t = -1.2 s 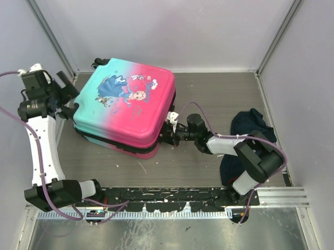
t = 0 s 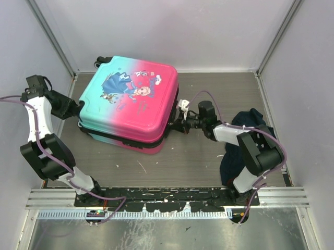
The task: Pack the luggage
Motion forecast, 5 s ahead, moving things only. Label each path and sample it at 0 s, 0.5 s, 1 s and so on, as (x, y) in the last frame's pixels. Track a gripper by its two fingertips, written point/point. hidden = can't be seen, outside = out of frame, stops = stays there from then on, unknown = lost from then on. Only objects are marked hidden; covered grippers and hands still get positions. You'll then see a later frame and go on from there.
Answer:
pink and turquoise suitcase: (129, 104) (135, 105) (140, 107) (144, 108) (144, 107) (131, 108) stops
robot's left gripper: (70, 115)/(74, 107) (79, 107)/(86, 99) (83, 103)/(88, 96) (87, 103)/(93, 96) (72, 95)/(87, 88) (111, 91)/(125, 103) (162, 143)/(163, 160) (162, 140)/(166, 154) (162, 138)/(164, 144) (160, 143)/(160, 143) (157, 142)/(160, 148)
robot's right gripper: (171, 126)/(171, 126) (170, 137)/(170, 136) (174, 140)/(174, 140) (189, 127)/(189, 126) (183, 125)/(183, 125) (166, 133)/(166, 133) (169, 131)/(169, 130) (169, 130)/(169, 130) (171, 129)/(171, 129) (185, 121)/(185, 121) (186, 122)/(187, 122)

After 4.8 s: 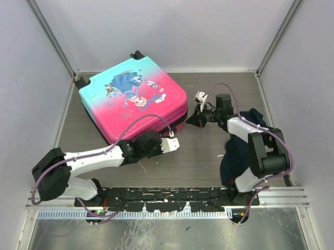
pink and turquoise suitcase: (133, 106) (133, 106) (134, 108) (135, 110) (137, 112) (137, 113) (137, 113) (137, 113) (146, 110) (161, 106) (164, 105)
robot's left gripper: (157, 143)/(158, 147) (159, 143)/(160, 144) (152, 154)/(152, 155) (149, 159)/(149, 160) (146, 156)/(143, 172) (158, 145)/(155, 167) (115, 103)/(132, 114) (71, 115)/(91, 111) (85, 114)/(102, 112) (107, 104)/(123, 105) (81, 96)/(98, 93)
robot's right gripper: (187, 121)/(187, 121) (186, 122)/(186, 122) (189, 134)/(189, 134) (191, 130)/(191, 130) (187, 127)/(187, 124) (192, 123)/(199, 111) (197, 100)/(206, 90) (188, 101)/(198, 93) (186, 112)/(196, 104) (204, 115)/(217, 108) (224, 93)/(239, 91)

